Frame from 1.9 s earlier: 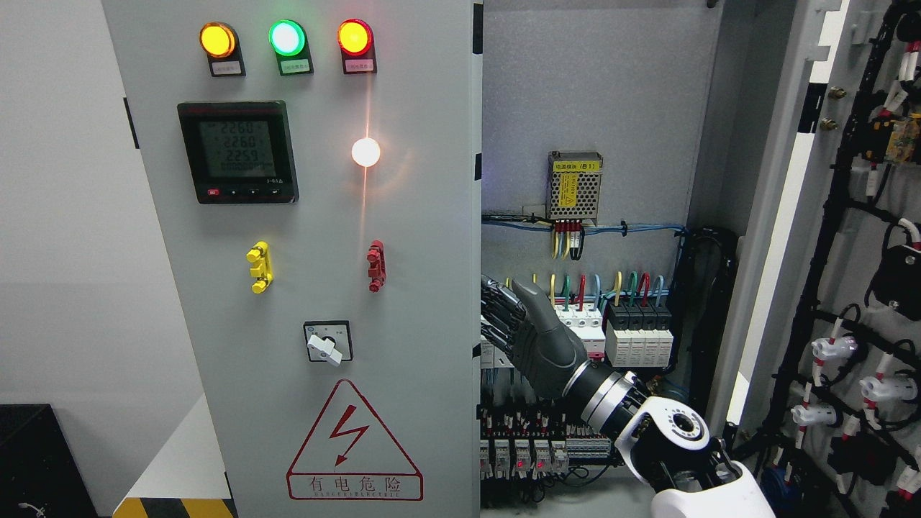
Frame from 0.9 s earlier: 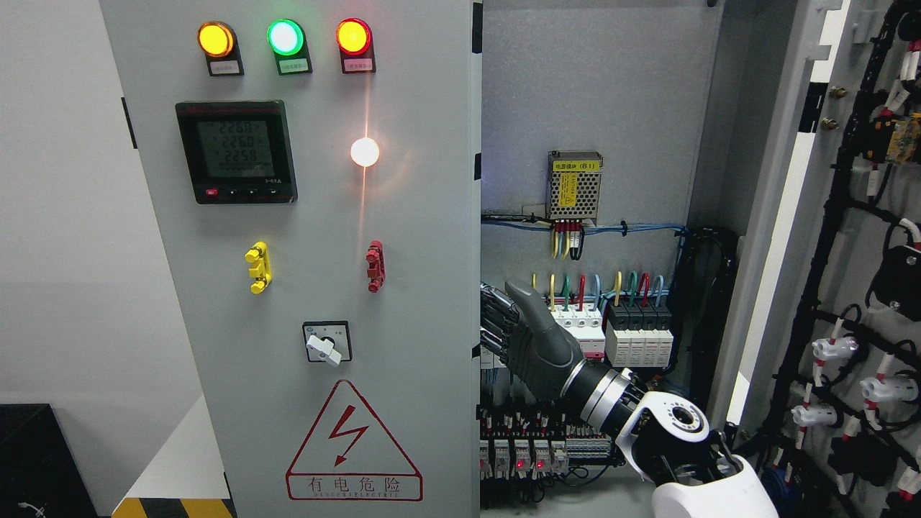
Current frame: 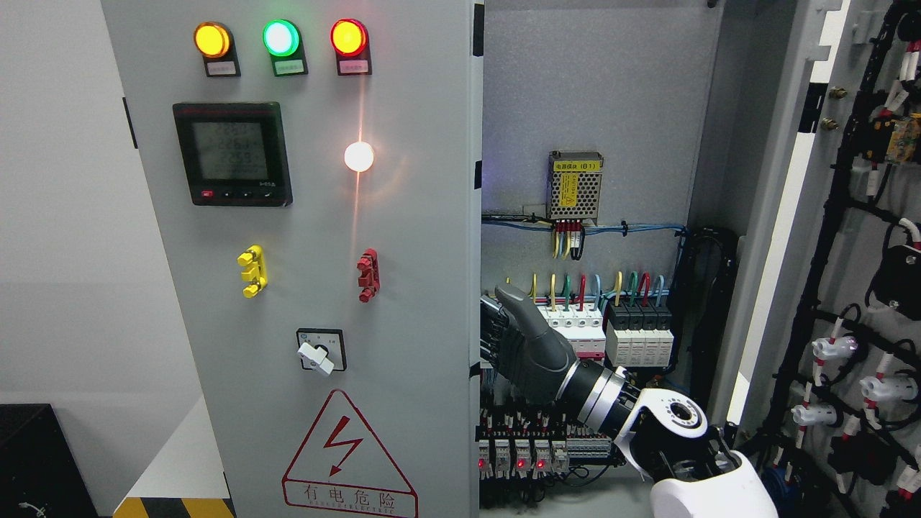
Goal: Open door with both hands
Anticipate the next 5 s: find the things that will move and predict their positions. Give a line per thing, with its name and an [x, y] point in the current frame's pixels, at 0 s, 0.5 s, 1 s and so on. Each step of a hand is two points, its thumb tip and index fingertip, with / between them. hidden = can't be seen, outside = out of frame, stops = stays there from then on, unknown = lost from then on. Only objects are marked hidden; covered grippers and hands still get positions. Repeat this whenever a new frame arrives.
grey cabinet door with meter and indicator lamps: [317, 253] [285, 256] [202, 259] [179, 259] [156, 259] [155, 259] [155, 259] [155, 259] [155, 259] [144, 259] [116, 259]
right robot hand: [498, 286]/[450, 289] [504, 283]/[439, 282] [508, 308]/[439, 305] [499, 332]/[427, 326] [489, 357]/[415, 347] [458, 408]/[377, 404] [427, 459]/[339, 462] [401, 501]/[308, 509] outside outside outside

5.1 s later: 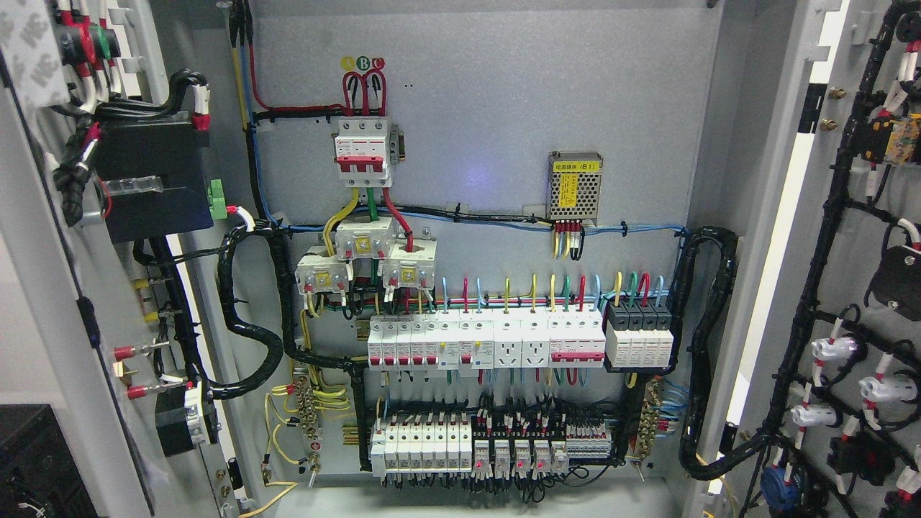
grey cabinet door with meter and indicator lamps: [109, 259] [95, 259] [89, 259] stops
right robot hand: outside outside outside outside outside [407, 494]/[322, 501] [504, 481]/[423, 450] [543, 515]/[469, 482] [575, 517]/[513, 512] outside outside

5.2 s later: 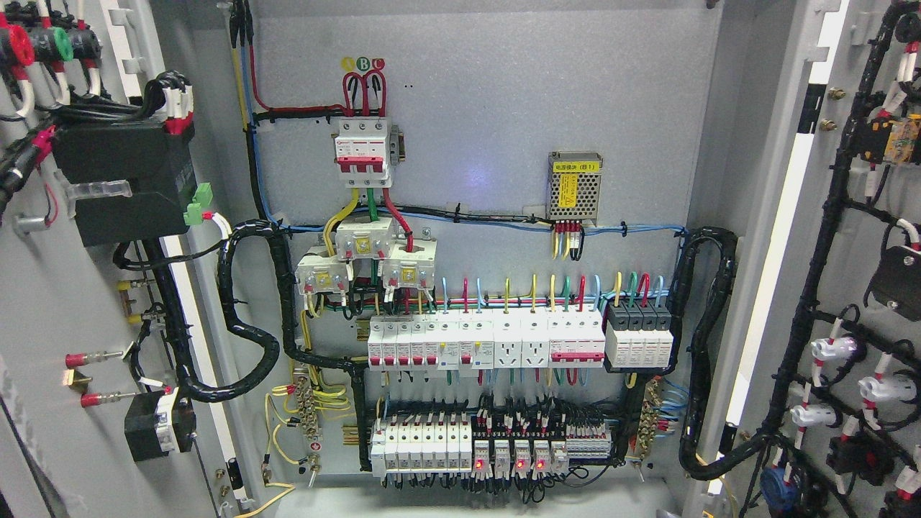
left robot hand: outside outside outside [347, 512]/[344, 494] [313, 503]/[307, 486] [276, 498]/[267, 477] [239, 502]/[226, 470] [207, 507]/[190, 471] [168, 502]/[154, 475] [123, 499]/[114, 471] [86, 496]/[81, 468]
right robot hand: outside outside [768, 515]/[761, 478] [764, 474]/[793, 472] [795, 484]/[814, 465] [821, 489]/[832, 460] [839, 487]/[849, 458] [863, 491]/[878, 458] [881, 494]/[899, 458] outside outside

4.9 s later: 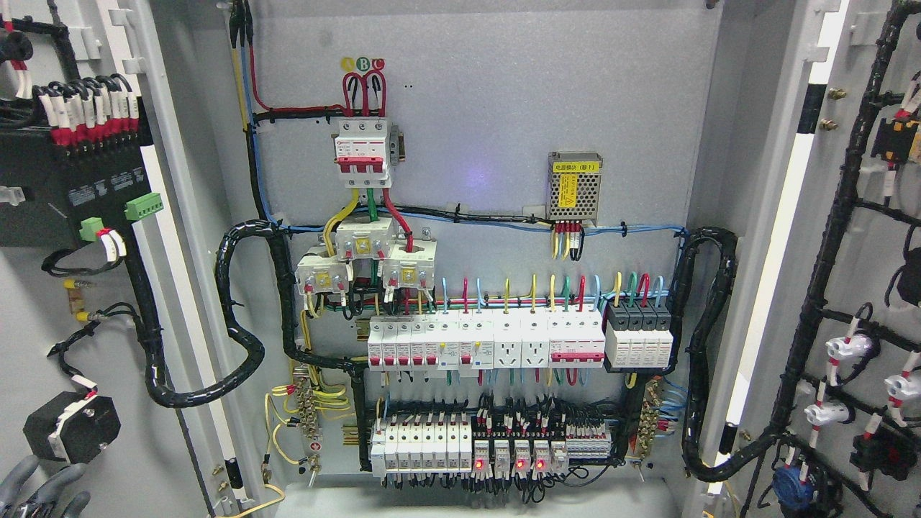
left robot hand: [86, 496]/[81, 468] outside outside outside outside outside outside outside [46, 514]/[32, 485] outside outside

